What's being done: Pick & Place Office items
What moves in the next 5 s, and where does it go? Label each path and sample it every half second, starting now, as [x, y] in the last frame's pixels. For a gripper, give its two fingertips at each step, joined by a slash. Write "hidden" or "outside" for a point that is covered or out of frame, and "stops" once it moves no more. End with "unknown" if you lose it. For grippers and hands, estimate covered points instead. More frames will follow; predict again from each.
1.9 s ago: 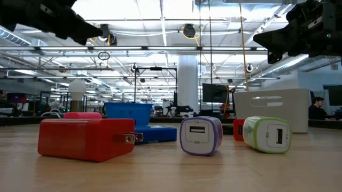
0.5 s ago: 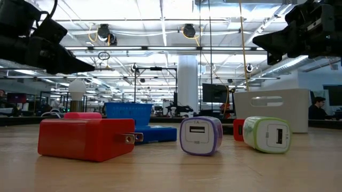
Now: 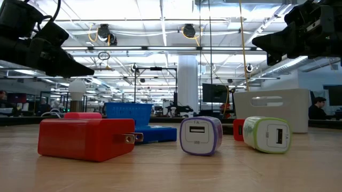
robot's left gripper: [95, 72]/[95, 72] [95, 52]/[95, 52] [94, 56]/[94, 56] [97, 54]/[97, 54] [97, 55]/[96, 54] [97, 55]/[96, 54] [97, 55]/[96, 54] [96, 59]/[96, 58] [96, 61]/[95, 60] [96, 66]/[96, 65] [96, 68]/[96, 67]
robot's right gripper: [256, 52]/[255, 52] [256, 52]/[255, 52] [262, 37]/[262, 37] [252, 28]/[252, 28] [238, 30]/[238, 30] [224, 49]/[222, 51] [238, 28]/[215, 46] [246, 71]/[214, 75] [273, 107]/[231, 99] [269, 116]/[228, 106] [268, 155]/[227, 139]

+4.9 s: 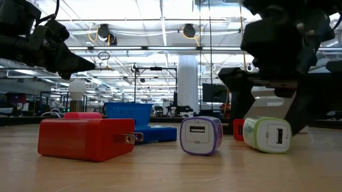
red USB wall charger: [259, 131] [258, 123] [261, 74] [259, 24] [270, 1] [271, 22] [267, 31] [264, 39] [262, 42] stops
robot's right gripper: [269, 155]/[228, 139] [264, 152]/[237, 143] [259, 74]/[237, 76] outside outside/[261, 6] [273, 21]/[263, 29] [268, 37]/[260, 44] [262, 48]/[258, 54] stops

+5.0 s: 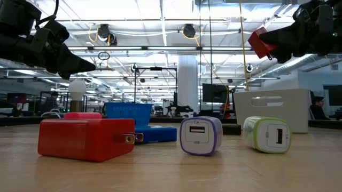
red USB wall charger: [262, 43] [256, 42] [250, 51] [270, 83] hidden hidden [271, 109] hidden hidden hidden hidden
robot's left gripper: [96, 68]/[96, 68] [96, 68]/[96, 68] [96, 68]/[96, 68] [96, 68]/[96, 68] [97, 69]/[96, 68] [97, 69]/[96, 68] [97, 69]/[96, 68] [97, 69]/[96, 68] [97, 67]/[97, 66] [97, 69]/[96, 68] [95, 75]/[95, 75]
robot's right gripper: [263, 50]/[258, 56] [256, 44]/[251, 49] [247, 53]/[246, 57] [265, 90]/[265, 91] [272, 115]/[273, 114] [272, 119]/[273, 118] [262, 92]/[261, 96] [250, 24]/[249, 25] [261, 19]/[261, 20] [261, 40]/[261, 40] [259, 50]/[259, 50]

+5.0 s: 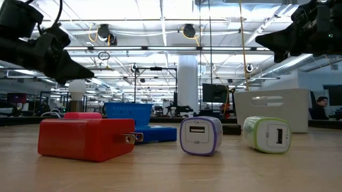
small black rectangular device: [226, 130] [226, 130] [226, 130] [226, 130] [226, 130] [226, 130] [224, 129] [219, 128] [204, 78] [175, 26] [135, 20]
robot's left gripper: [95, 75]/[95, 75] [104, 63]/[104, 63] [152, 48]/[152, 48] [192, 66]/[192, 66] [221, 96]/[222, 94] [224, 111]/[227, 111] [218, 130]/[220, 133] [216, 133]/[216, 134] [207, 86]/[207, 85] [164, 22]/[162, 18] [118, 6]/outside
robot's right gripper: [259, 50]/[259, 50] [259, 50]/[259, 50] [259, 50]/[259, 51] [259, 51]/[259, 51] [259, 54]/[259, 54] [259, 54]/[259, 54] [259, 54]/[259, 54] [259, 55]/[259, 55] stops

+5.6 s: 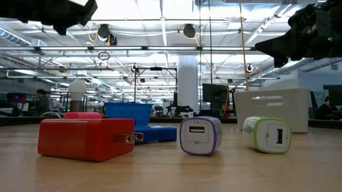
small black rectangular device: [87, 12] [86, 29] [86, 25] [94, 37] [106, 63] [119, 90] hidden hidden hidden hidden hidden
robot's left gripper: [92, 16]/[89, 10] [90, 33]/[87, 28] [90, 31]/[87, 26] [97, 20]/[97, 14] [119, 44]/[121, 40] [125, 90]/[127, 89] [126, 111]/[127, 111] [128, 120]/[128, 121] [129, 118]/[130, 119] [127, 90]/[128, 88] [116, 33]/[116, 31]

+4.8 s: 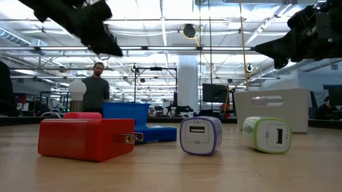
robot's left gripper: [124, 57]/[122, 53] [98, 14]/[98, 14] [80, 25]/[80, 25] [80, 43]/[79, 43] [81, 49]/[81, 49] [81, 49]/[81, 49] [82, 50]/[81, 49] [82, 50]/[81, 49] [82, 54]/[81, 53] [83, 58]/[82, 58] [83, 59]/[82, 58]
robot's right gripper: [259, 60]/[259, 60] [259, 61]/[259, 61] [259, 61]/[259, 61] [259, 62]/[259, 62] [259, 62]/[259, 62] [255, 44]/[255, 44] [240, 29]/[240, 30] [233, 49]/[229, 49] [275, 71]/[239, 82] [270, 145]/[246, 145] [257, 159]/[237, 150]

